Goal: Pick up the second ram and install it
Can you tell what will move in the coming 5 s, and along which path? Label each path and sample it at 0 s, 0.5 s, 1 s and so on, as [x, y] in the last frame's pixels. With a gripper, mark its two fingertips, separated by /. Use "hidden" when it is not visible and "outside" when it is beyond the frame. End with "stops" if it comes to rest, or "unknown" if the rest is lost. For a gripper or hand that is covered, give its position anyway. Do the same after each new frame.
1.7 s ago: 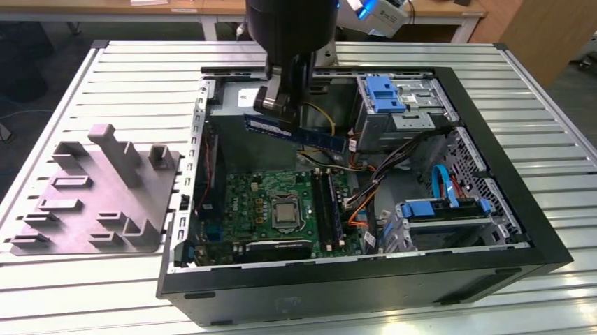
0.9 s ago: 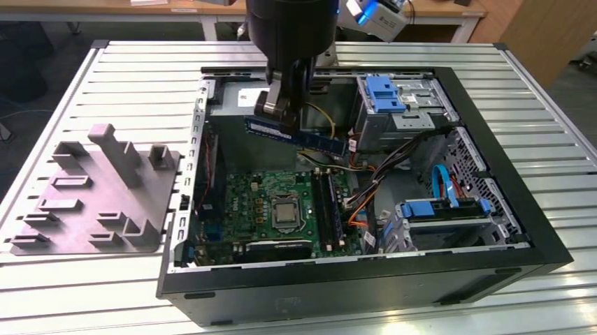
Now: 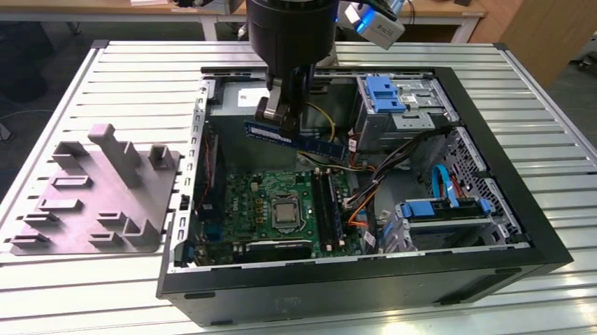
blue RAM stick: [295, 140] [296, 141] [297, 143] [298, 146] [298, 147] [298, 147] [298, 148] [298, 148] [299, 150] stops

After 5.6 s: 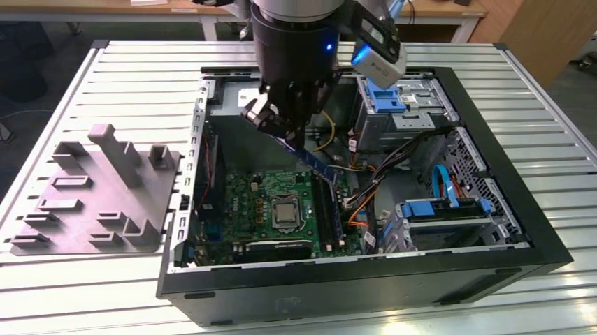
blue RAM stick: [300, 154] [301, 156] [301, 158] [301, 160] [301, 162] [300, 163] [299, 165] [298, 166] stops

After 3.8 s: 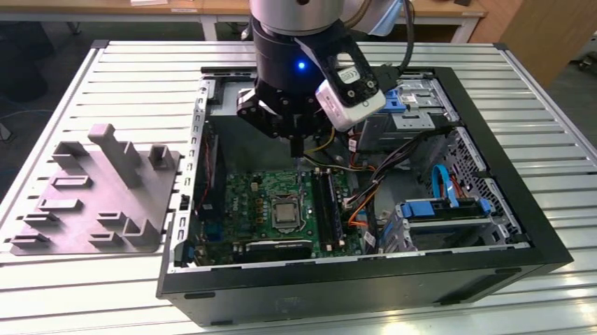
blue RAM stick: [298, 167] [298, 168] [298, 170] [298, 172] [302, 174] [308, 176] [315, 177] [319, 179] [322, 181] [322, 184] [322, 187]
gripper: [300, 159]/[299, 159] [300, 159]/[299, 159] [299, 160]/[298, 160] [300, 165]/[299, 165] [303, 167]/[302, 167] [310, 167]/[309, 168] [316, 168]/[315, 168] [321, 170]/[320, 170] [324, 172]/[323, 172] [325, 174]/[324, 174] [325, 178]/[324, 178]

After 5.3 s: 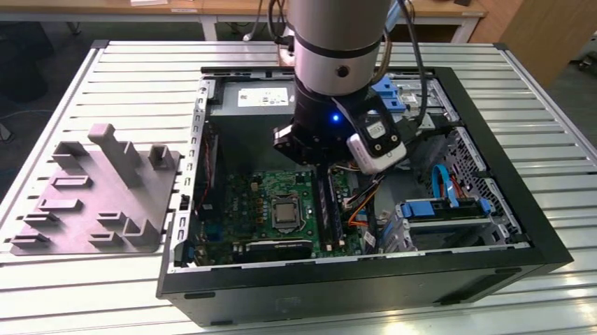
blue RAM stick: [322, 189] [322, 192] [322, 194] [322, 196] [323, 197] [323, 198] stops
gripper: [324, 180]/[323, 180] [324, 183]/[323, 183] [324, 187]/[323, 187] [324, 189]/[324, 189] [324, 191]/[323, 191] [324, 192]/[323, 192] [325, 192]/[324, 192] [328, 193]/[327, 193] stops

